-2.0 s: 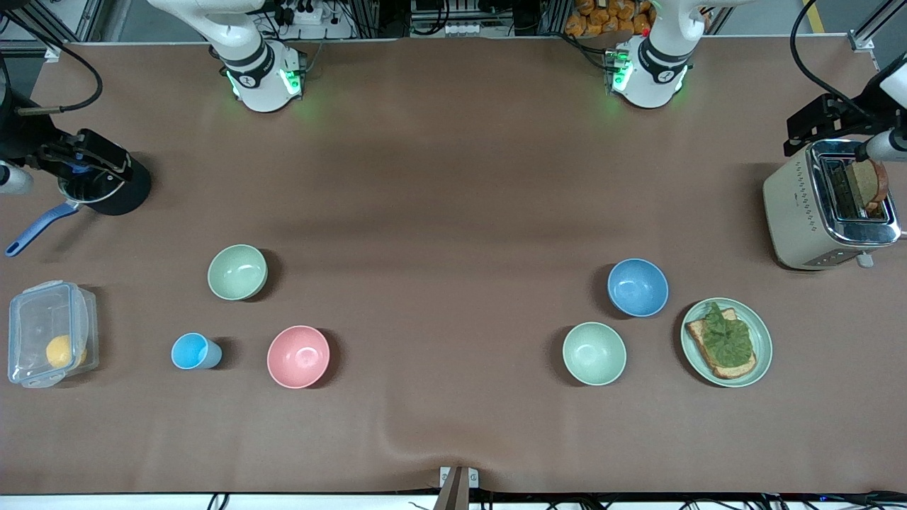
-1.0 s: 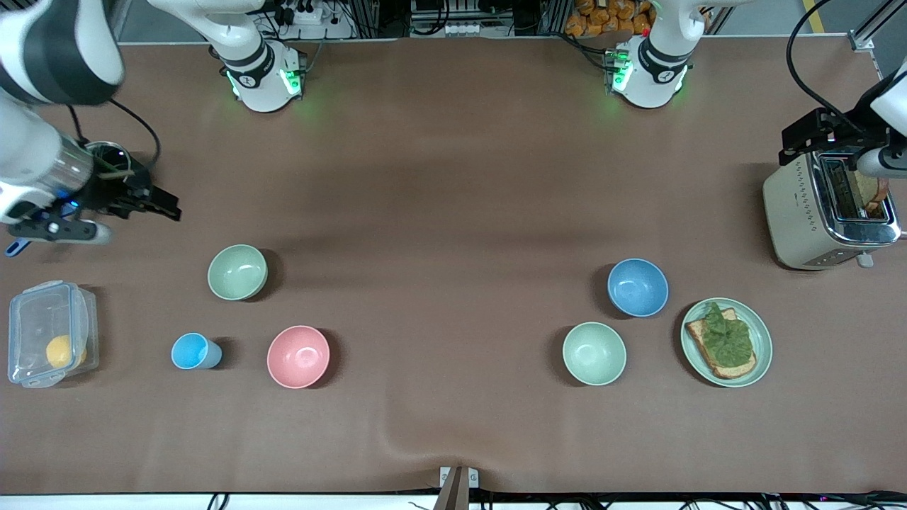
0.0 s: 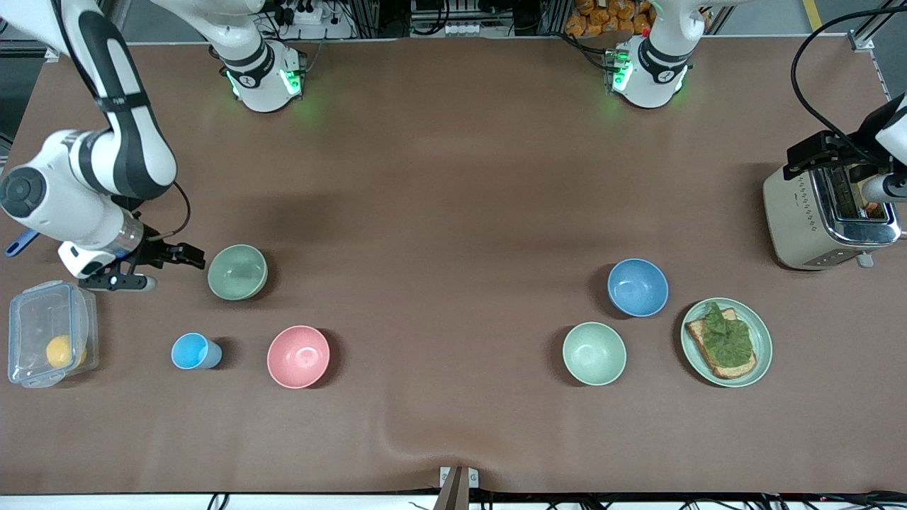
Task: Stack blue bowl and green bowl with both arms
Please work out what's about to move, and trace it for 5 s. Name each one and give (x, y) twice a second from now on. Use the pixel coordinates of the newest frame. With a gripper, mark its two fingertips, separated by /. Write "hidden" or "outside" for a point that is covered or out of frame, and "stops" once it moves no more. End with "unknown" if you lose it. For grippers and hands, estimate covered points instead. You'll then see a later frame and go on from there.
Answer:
green bowl: (237, 272) (237, 272) (237, 272) (248, 272) (286, 260) (335, 241) (379, 224) (412, 208) (424, 206) stops
robot's left gripper: (786, 176)/(847, 178) (798, 179)/(858, 179) (786, 215)/(843, 214) (728, 258)/(780, 260) (689, 281)/(736, 283) (662, 292)/(706, 293) (648, 292)/(688, 293) (648, 290)/(687, 289) (643, 288)/(681, 288) (645, 290)/(672, 290) (656, 290)/(658, 290)
robot's right gripper: (162, 265)/(201, 266) (181, 277)/(215, 277) (201, 280)/(225, 280) (217, 278)/(219, 278) (250, 259)/(252, 260) (308, 234)/(310, 235) (353, 217)/(355, 218) (386, 199)/(387, 200) (401, 198)/(402, 198) (399, 198)/(407, 202) (380, 196)/(407, 215)

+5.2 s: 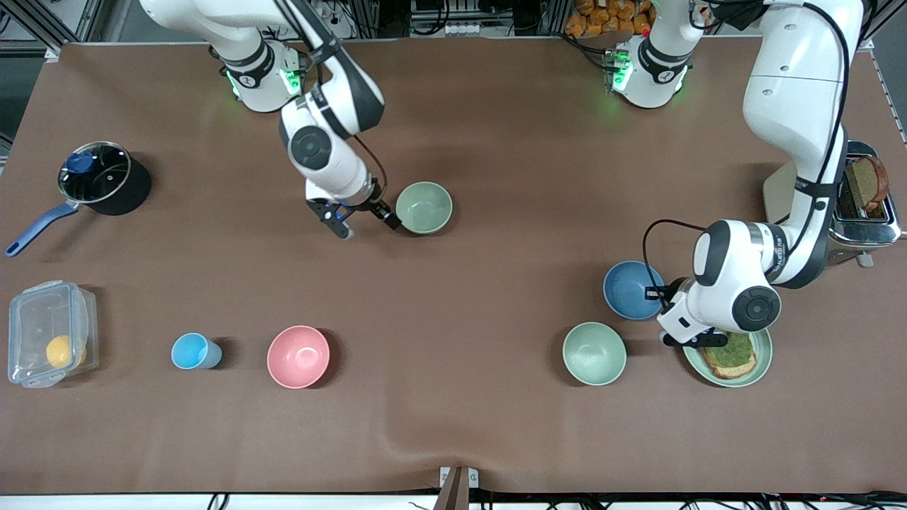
blue bowl: (633, 289) (641, 288) (634, 284) (579, 270) (510, 245) (459, 218) (436, 200) (430, 202) stops
robot's left gripper: (658, 291)/(660, 291) (675, 296)/(678, 296) (662, 283)/(665, 283) (606, 271)/(609, 271) (535, 244)/(538, 244) (486, 220)/(489, 220) (461, 204)/(463, 204) (456, 205)/(458, 205) (448, 200)/(450, 201) (437, 203)/(464, 206) (523, 250)/(564, 244)
robot's right gripper: (369, 198)/(394, 222) (371, 199)/(386, 229) (386, 204)/(396, 235) (393, 204)/(402, 236) (395, 204)/(403, 237) (395, 205)/(403, 237) (395, 205)/(403, 237) (394, 205)/(402, 237) (394, 206)/(402, 238) (393, 206)/(402, 238) (373, 209)/(385, 241)

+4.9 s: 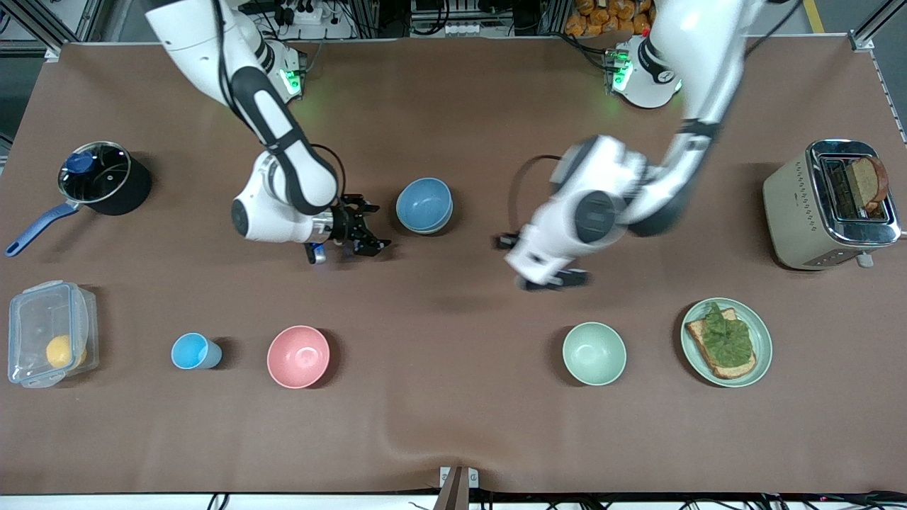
robot's left gripper: (501, 244)/(542, 240) (642, 274)/(683, 257) (710, 273)/(752, 255) (728, 273)/(770, 256) (751, 277)/(796, 260) (750, 266)/(799, 253) (754, 224)/(811, 218) (751, 193)/(812, 191) (760, 169)/(822, 172) stops
robot's right gripper: (378, 209)/(389, 241) (320, 205)/(339, 236) (234, 200)/(262, 230) (135, 202)/(172, 224) (65, 190)/(112, 206) (55, 179)/(105, 193) (58, 178)/(109, 190) (50, 179)/(105, 188) stops

